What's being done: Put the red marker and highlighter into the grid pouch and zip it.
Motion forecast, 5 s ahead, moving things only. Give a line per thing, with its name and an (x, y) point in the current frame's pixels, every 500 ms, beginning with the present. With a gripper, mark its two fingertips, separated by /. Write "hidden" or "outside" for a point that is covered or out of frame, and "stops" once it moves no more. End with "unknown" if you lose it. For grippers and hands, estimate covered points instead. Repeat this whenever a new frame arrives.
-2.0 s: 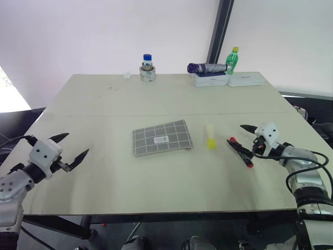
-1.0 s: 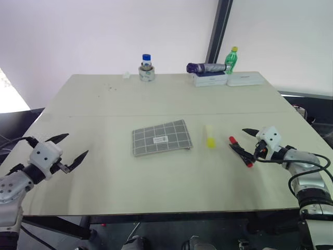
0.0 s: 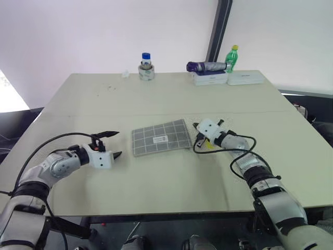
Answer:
gray grid pouch: (162, 137) (159, 139) (156, 140) (153, 138) (149, 136) (150, 126) (151, 127) (153, 132) (159, 135) (161, 134) (162, 135)
left gripper: (120, 132)/(122, 152) (131, 131)/(131, 151) (140, 133)/(136, 152) (143, 145)/(139, 151) (137, 145)/(136, 150) (136, 131)/(136, 135) (137, 132)/(137, 136) (144, 143)/(144, 147) (148, 142)/(148, 147) (149, 139)/(149, 143) (151, 142)/(151, 146)
right gripper: (200, 123)/(193, 124) (189, 129)/(185, 131) (186, 129)/(182, 130) (185, 129)/(181, 131) (198, 124)/(186, 139) (182, 127)/(167, 139) (175, 129)/(173, 131) (170, 135)/(168, 137) (153, 150)/(151, 152) (146, 148)/(144, 151) (146, 152)/(144, 155)

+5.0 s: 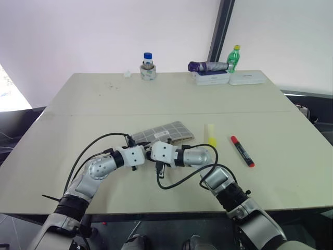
gray grid pouch: (162, 135) (162, 134) (158, 132) (153, 130) (152, 131) (153, 131) (152, 131) (153, 129) (156, 128) stops
yellow highlighter: (211, 136) (211, 136) (211, 136) (211, 136) (211, 136) (211, 136) (206, 132) (194, 123) (178, 137) (180, 139) (182, 140)
left gripper: (151, 142)/(151, 146) (151, 140)/(151, 144) (144, 138)/(145, 142) (139, 138)/(141, 142) (138, 138)/(140, 143) (139, 138)/(140, 143) (139, 138)/(140, 143) (139, 136)/(140, 141) (141, 134)/(143, 139) stops
right gripper: (146, 152)/(144, 155) (144, 151)/(142, 161) (187, 126)/(176, 138) (217, 129)/(199, 138) (221, 136)/(203, 142) (216, 135)/(202, 137) (210, 137)/(201, 139) (202, 130)/(196, 133) (188, 140)/(183, 147) (191, 141)/(185, 149) (191, 141)/(185, 148)

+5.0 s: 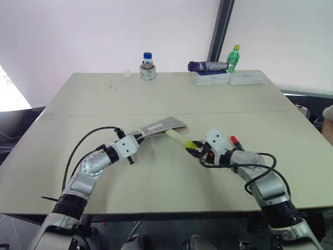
gray grid pouch: (158, 128) (159, 132) (160, 136) (160, 134) (161, 134) (164, 134) (164, 134) (162, 135) (165, 135) stops
yellow highlighter: (182, 140) (167, 139) (163, 141) hidden hidden hidden hidden hidden hidden hidden hidden
red marker: (242, 152) (242, 152) (242, 152) (242, 152) (242, 152) (242, 152) (243, 152) (228, 146) (192, 148) (188, 144) (188, 144)
left gripper: (142, 134)/(144, 138) (146, 138)/(147, 143) (149, 142)/(149, 147) (146, 140)/(147, 145) (147, 139)/(148, 144) (150, 140)/(151, 145) (150, 143)/(151, 147) (149, 144)/(150, 148) (151, 141)/(152, 146) stops
right gripper: (191, 141)/(185, 148) (176, 139)/(174, 147) (171, 139)/(169, 148) (178, 135)/(172, 154) (208, 137)/(194, 153) (253, 144)/(229, 153) (243, 148)/(234, 151) (230, 145)/(225, 148) (194, 145)/(191, 151) (189, 142)/(186, 147) (189, 141)/(187, 147)

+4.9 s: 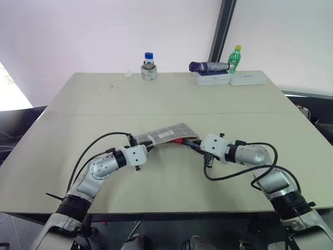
red marker: (190, 144) (180, 142) (175, 140) hidden hidden hidden hidden hidden hidden hidden hidden
left gripper: (153, 142)/(154, 146) (155, 142)/(156, 147) (157, 142)/(158, 147) (159, 143)/(160, 147) (163, 148)/(163, 153) stops
right gripper: (193, 142)/(190, 147) (177, 140)/(174, 145) (178, 133)/(174, 152) (173, 121)/(165, 141) (168, 135)/(158, 145) (163, 144)/(160, 147) (164, 145)/(162, 148) (169, 140)/(167, 142) (163, 136)/(154, 142) (162, 141)/(160, 143) (164, 135)/(162, 137)

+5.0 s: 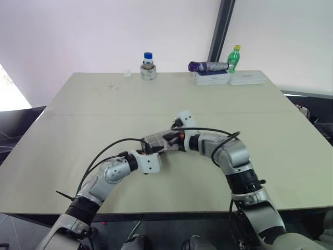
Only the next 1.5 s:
gray grid pouch: (171, 139) (170, 133) (166, 131) (164, 131)
left gripper: (164, 147)/(164, 152) (160, 138)/(161, 142) (154, 140)/(154, 144) (151, 141)/(151, 145)
right gripper: (164, 135)/(162, 137) (177, 124)/(176, 126) (201, 122)/(200, 123) (211, 121)/(210, 123)

